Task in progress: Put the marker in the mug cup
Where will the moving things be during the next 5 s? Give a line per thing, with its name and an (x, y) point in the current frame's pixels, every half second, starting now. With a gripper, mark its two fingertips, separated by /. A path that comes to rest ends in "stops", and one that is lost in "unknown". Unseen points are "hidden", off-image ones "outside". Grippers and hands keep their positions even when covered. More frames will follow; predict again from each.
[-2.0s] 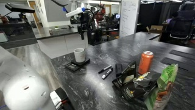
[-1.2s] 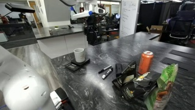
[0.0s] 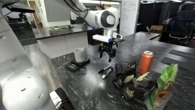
gripper: (110, 62)/(101, 58) (110, 66)/(101, 62) (108, 68)/(102, 64) (108, 67)/(103, 64) (108, 67)/(103, 64) (108, 66)/(103, 63) (110, 64)/(104, 60) (110, 64)/(103, 60) (109, 63)/(102, 58) (110, 64)/(103, 59) (110, 67)/(103, 62)

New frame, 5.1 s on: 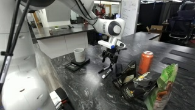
thin gray marker with black cap: (105, 69) (105, 69) (104, 69) (103, 68) (103, 66) (107, 61) (109, 58) (108, 57) (105, 50) (101, 43) (95, 39)
gripper: (110, 67)/(103, 63) (110, 68)/(105, 65) (109, 67)/(108, 66) (109, 67)/(108, 67) (107, 64)/(106, 64) (111, 59)/(110, 59) (112, 53)/(111, 53) (111, 53)/(110, 53) (106, 46)/(105, 46) (103, 38)/(102, 38) (96, 32)/(95, 33)

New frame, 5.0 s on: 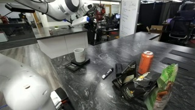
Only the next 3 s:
thin gray marker with black cap: (95, 39) (91, 41) (91, 41) (87, 40) (84, 40) (83, 44) (83, 48)
gripper: (96, 32)/(95, 33) (92, 34)/(92, 34) (92, 34)/(91, 35) (88, 34)/(88, 34) (85, 33)/(85, 33) (86, 39)/(85, 38) (85, 42)/(85, 42)

